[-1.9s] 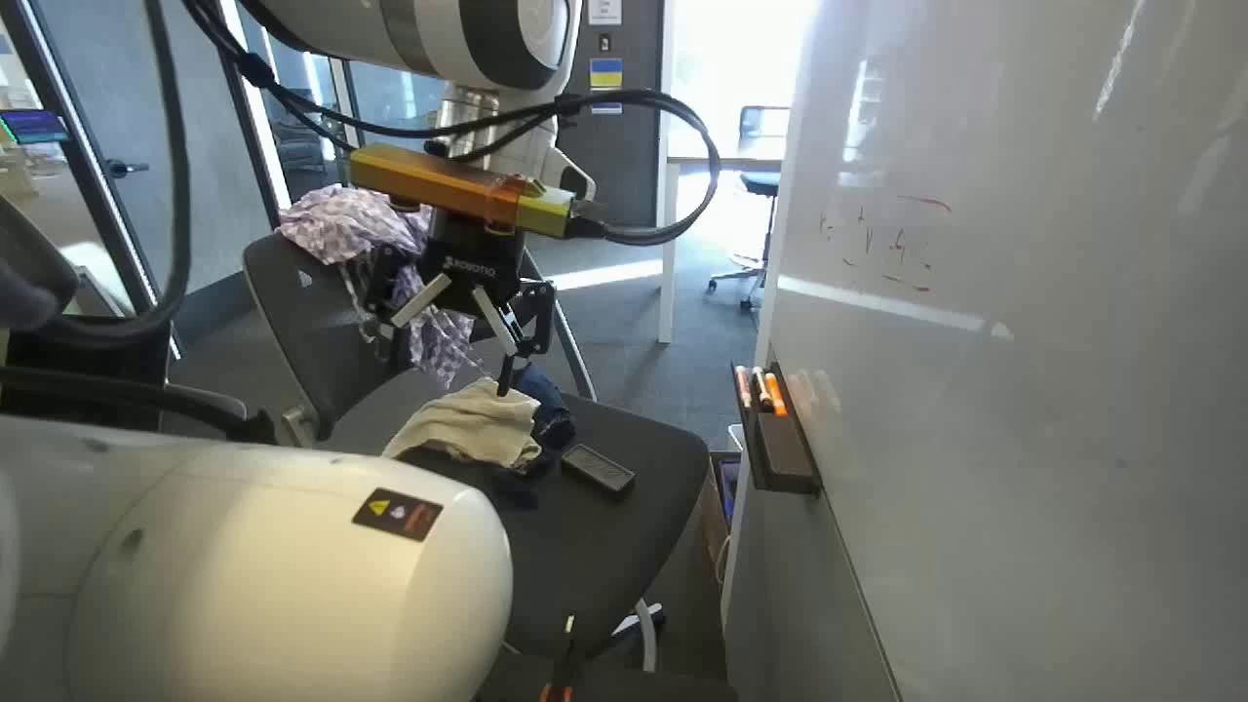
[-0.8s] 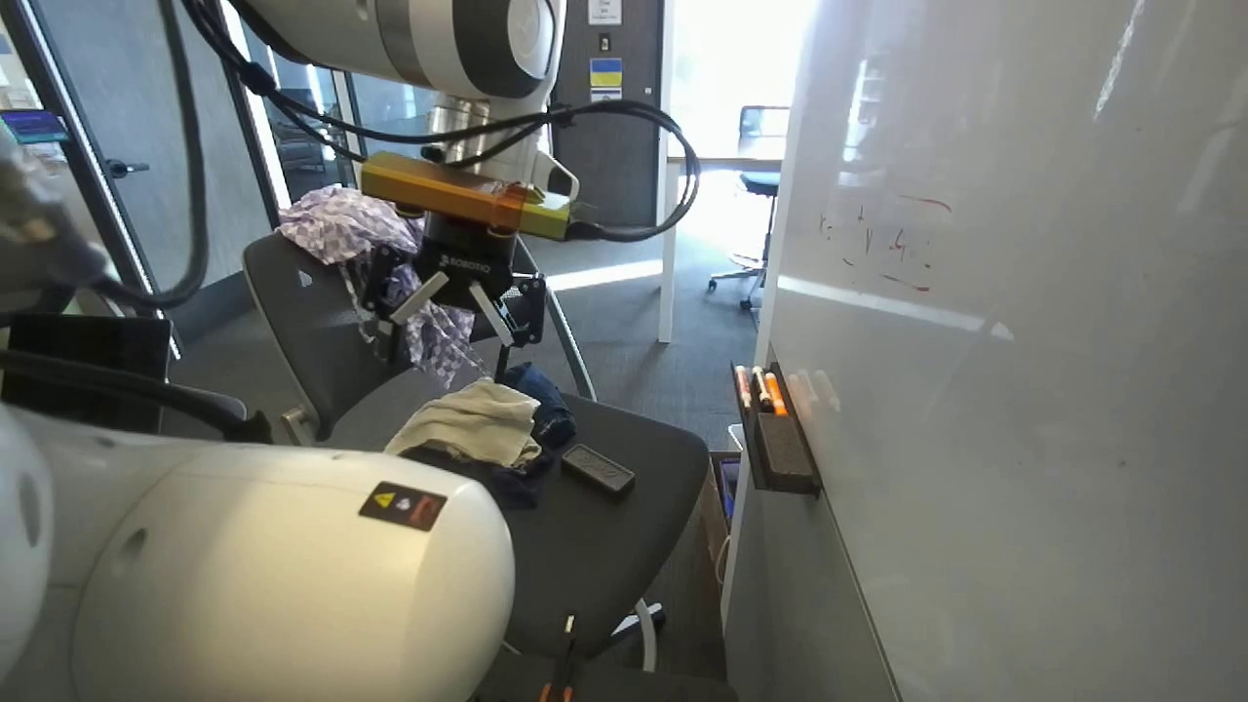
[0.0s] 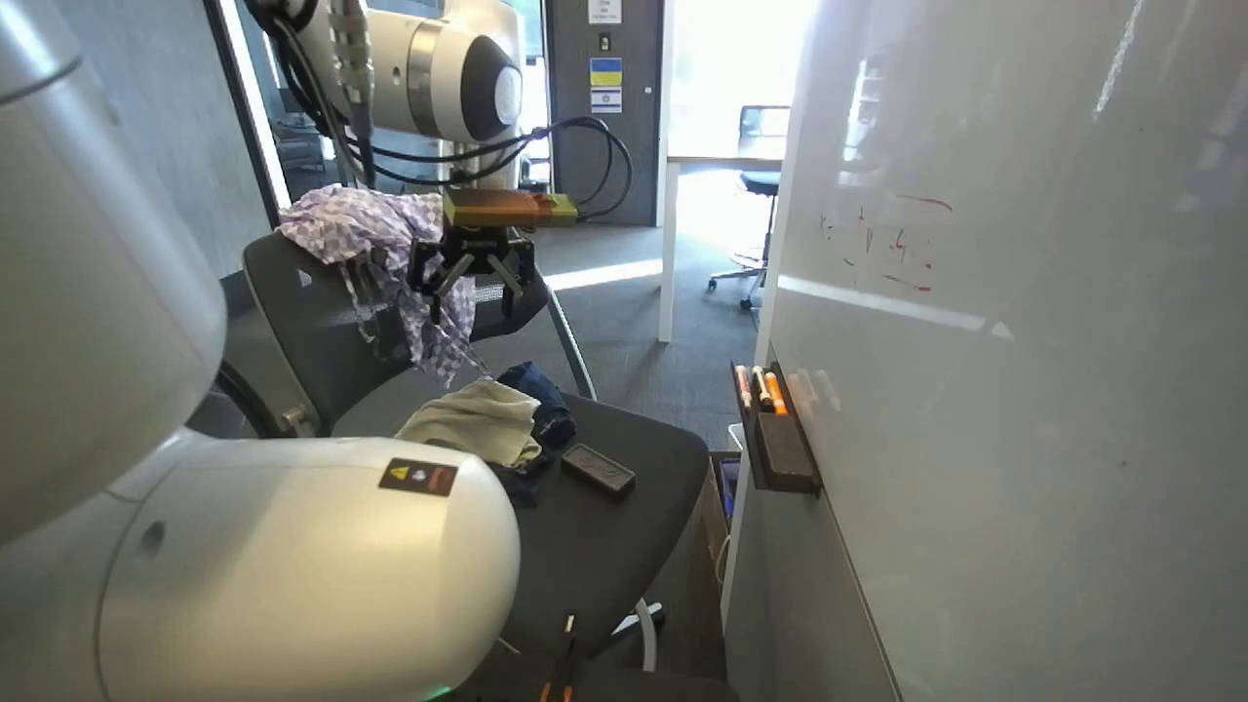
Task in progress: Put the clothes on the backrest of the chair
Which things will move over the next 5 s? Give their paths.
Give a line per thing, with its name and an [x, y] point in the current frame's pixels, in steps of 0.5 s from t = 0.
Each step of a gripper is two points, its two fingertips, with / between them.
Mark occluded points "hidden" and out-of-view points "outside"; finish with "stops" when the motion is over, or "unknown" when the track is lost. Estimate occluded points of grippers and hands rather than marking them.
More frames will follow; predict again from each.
beige cloth: [468, 425] [468, 425] [468, 425] [468, 426] [467, 429] [465, 423] [472, 395] [503, 328] [508, 215] [457, 145] [403, 121]
dark blue garment: [499, 441] [499, 441] [499, 441] [499, 441] [498, 443] [493, 442] [489, 432] [515, 395] [543, 330] [514, 286] [468, 259]
gripper: [506, 317]/[440, 324] [500, 352]/[447, 363] [536, 405]/[488, 415] [531, 401]/[488, 412] [517, 419]/[492, 425] [494, 419]/[489, 420] [500, 373]/[494, 373] [526, 289]/[519, 289] [536, 172]/[528, 173] [479, 74]/[471, 77] [405, 38]/[398, 41]

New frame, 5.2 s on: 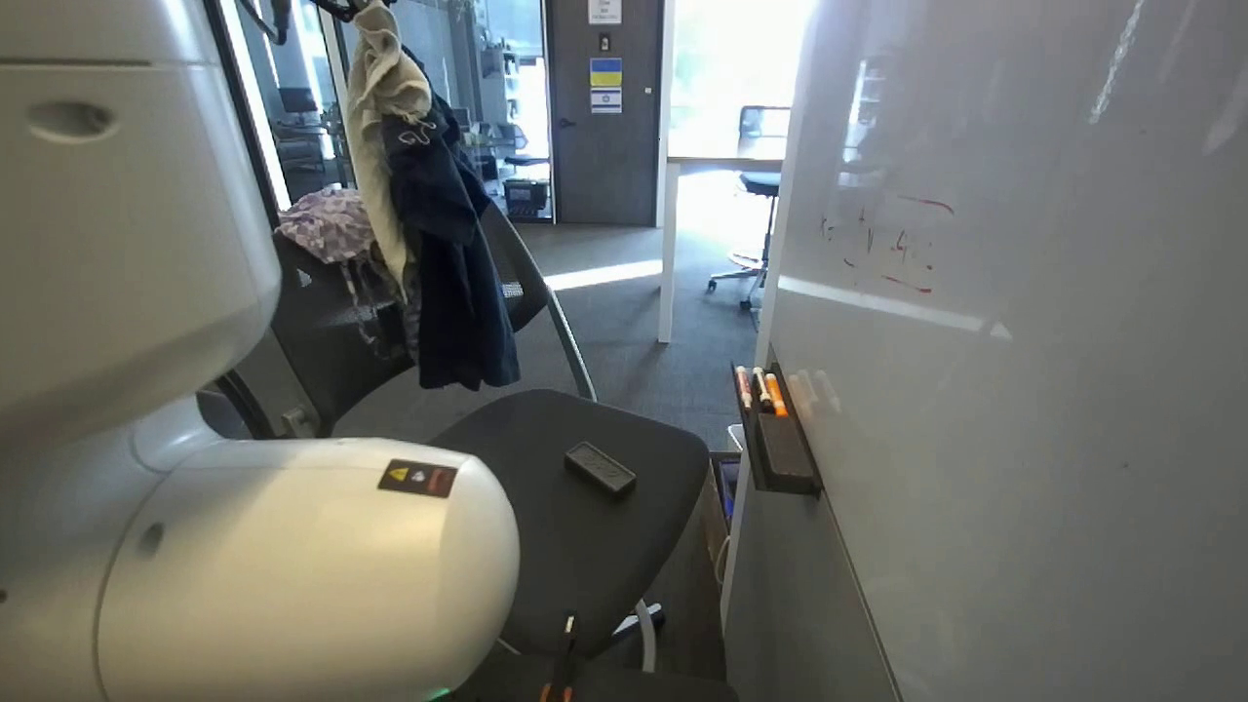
beige cloth: [386, 121] [360, 128] [351, 172] [349, 196] [347, 215] [345, 227] stops
dark blue garment: [450, 252] [440, 246] [429, 261] [427, 265] stops
gripper: [393, 44]/[386, 47] [351, 48]/[345, 52] [327, 101]/[322, 104] [316, 126]/[311, 128] [287, 147]/[282, 149] [281, 172]/[276, 174] [290, 199]/[285, 200] [293, 205]/[280, 207] [297, 171]/[258, 175] [307, 145]/[259, 148] [357, 110]/[301, 107]

